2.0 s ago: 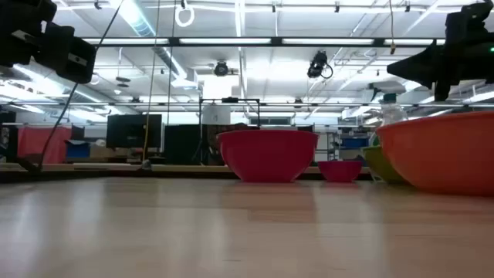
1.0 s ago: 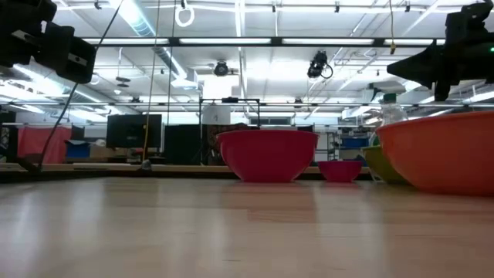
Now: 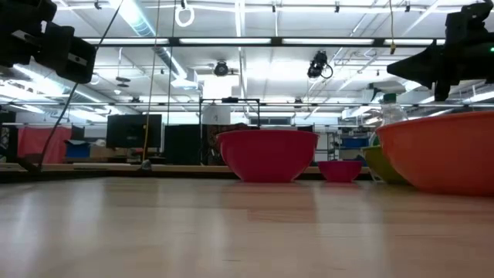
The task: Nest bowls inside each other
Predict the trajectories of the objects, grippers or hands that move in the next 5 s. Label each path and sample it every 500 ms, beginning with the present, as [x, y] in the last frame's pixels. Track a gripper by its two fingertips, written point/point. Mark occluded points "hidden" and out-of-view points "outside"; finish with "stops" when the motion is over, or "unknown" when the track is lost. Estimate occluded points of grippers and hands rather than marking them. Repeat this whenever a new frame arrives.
orange bowl: [468, 153] [468, 153] [468, 153] [468, 153] [468, 153] [468, 153] [468, 153] [468, 153] [470, 153] [448, 144] [385, 112]
robot's left gripper: [70, 34]/[34, 18] outside outside outside outside outside outside outside outside outside outside
robot's right gripper: [387, 70]/[387, 70] [387, 70]/[387, 70] [389, 59]/[389, 60] [375, 43]/[375, 43] [397, 92]/[402, 92] [442, 125]/[459, 122] [375, 107]/[390, 110] [399, 128]/[409, 119] [433, 153]/[440, 148] [427, 153]/[428, 153] [351, 88]/[351, 88]

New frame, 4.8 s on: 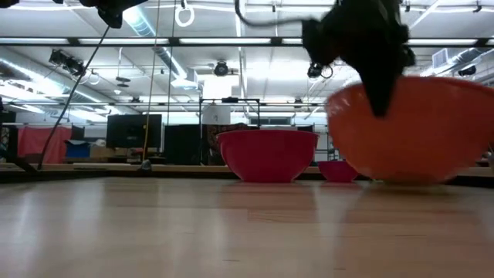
large pink bowl: [268, 155] [268, 155] [268, 155] [272, 156] [279, 155] stops
orange bowl: [413, 130] [343, 86] [286, 107] [275, 137] hidden hidden hidden hidden hidden hidden hidden
olive green bowl: [409, 164] [409, 164] [409, 164] [409, 164] [409, 164] [409, 164] [409, 164] [409, 164] [409, 164] [411, 159] [392, 136]
robot's left gripper: outside [156, 15]/[153, 6] [157, 23]/[155, 16] [156, 28]/[154, 22] [155, 29]/[153, 22] [155, 31]/[153, 24] [150, 40]/[148, 33] [150, 33]/[147, 23] stops
robot's right gripper: [379, 115]/[380, 115] [318, 78]/[319, 78] [268, 106]/[269, 106] [263, 144]/[263, 143] [261, 149]/[265, 147] [273, 104]/[281, 104] [316, 90]/[323, 89] [380, 134]/[388, 127] [398, 160]/[402, 148] [403, 167]/[404, 165] [399, 151]/[399, 150]

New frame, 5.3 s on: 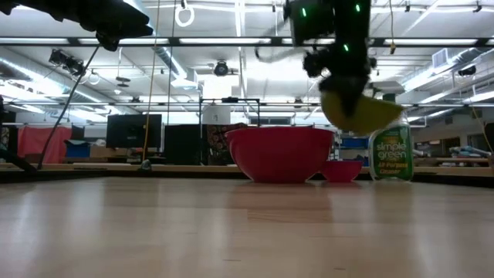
olive green bowl: [360, 113] [302, 111] [278, 122] [280, 133] hidden hidden hidden hidden hidden hidden hidden
robot's left gripper: [151, 31]/[147, 22] [152, 27]/[148, 18] [152, 29]/[148, 20] [152, 29]/[148, 20] [152, 29]/[148, 20] [150, 34]/[146, 26] [147, 44]/[143, 36] [147, 42]/[144, 34] [151, 32]/[147, 24] stops
robot's right gripper: [348, 116]/[349, 115] [283, 104]/[283, 104] [272, 133]/[272, 132] [276, 136]/[277, 135] [293, 125]/[298, 124] [289, 106]/[294, 104] [292, 67]/[297, 73] [358, 51]/[358, 59] outside outside outside

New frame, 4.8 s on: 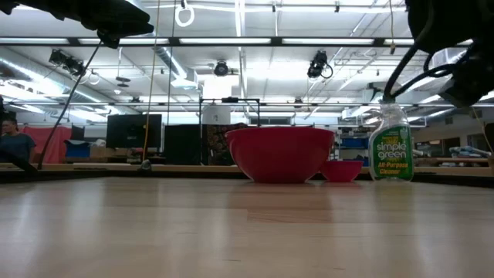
teal bowl: hidden hidden hidden [471, 156] [289, 107] [273, 89] [274, 129] hidden hidden hidden hidden
robot's left gripper: [152, 29]/[148, 20] [152, 29]/[148, 20] [152, 28]/[148, 20] [152, 25]/[149, 16] [157, 24]/[154, 15] [164, 34]/[161, 26] [165, 32]/[161, 25] [165, 32]/[161, 25] [163, 36]/[160, 30] stops
robot's right gripper: outside outside outside [454, 156]/[454, 157] [316, 123]/[317, 124] [296, 95]/[297, 95] [297, 140]/[298, 140] [295, 133]/[304, 134] [331, 114]/[340, 109] [359, 145]/[358, 137] [356, 164]/[354, 153]

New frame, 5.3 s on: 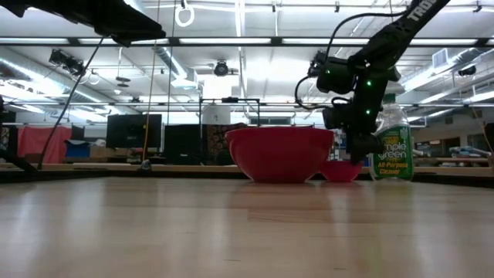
large pink bowl: [280, 154] [280, 154] [281, 154] [276, 154] [270, 154] stops
small pink bowl: [340, 171] [340, 171] [342, 171] [343, 166] [343, 152] [326, 113] [269, 115] hidden hidden hidden hidden
robot's left gripper: [164, 35]/[160, 30] [163, 37]/[159, 33] [163, 37]/[159, 33] [163, 37]/[159, 33] [163, 37]/[159, 33] [164, 33]/[160, 28] [165, 30]/[161, 24] [165, 29]/[162, 23] [165, 29]/[162, 23] [139, 5]/outside [128, 23]/[124, 18]
robot's right gripper: [351, 165]/[347, 153] [349, 173]/[347, 163] [346, 168]/[346, 165] [341, 165]/[341, 164] [347, 154]/[347, 153] [329, 91]/[329, 91] [264, 112]/[264, 112] [262, 137]/[263, 136] [261, 104]/[267, 102] [278, 72]/[283, 76] [325, 75]/[328, 82]

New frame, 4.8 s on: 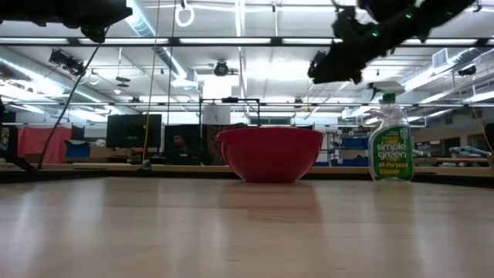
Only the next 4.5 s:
robot's left gripper: [131, 10]/[125, 3] [120, 29]/[116, 23] [119, 34]/[116, 28] [127, 48]/[121, 41] [123, 46]/[115, 38] stops
robot's right gripper: [306, 74]/[310, 80] [349, 84]/[352, 92] [363, 97]/[366, 105] [367, 98]/[370, 106] stops

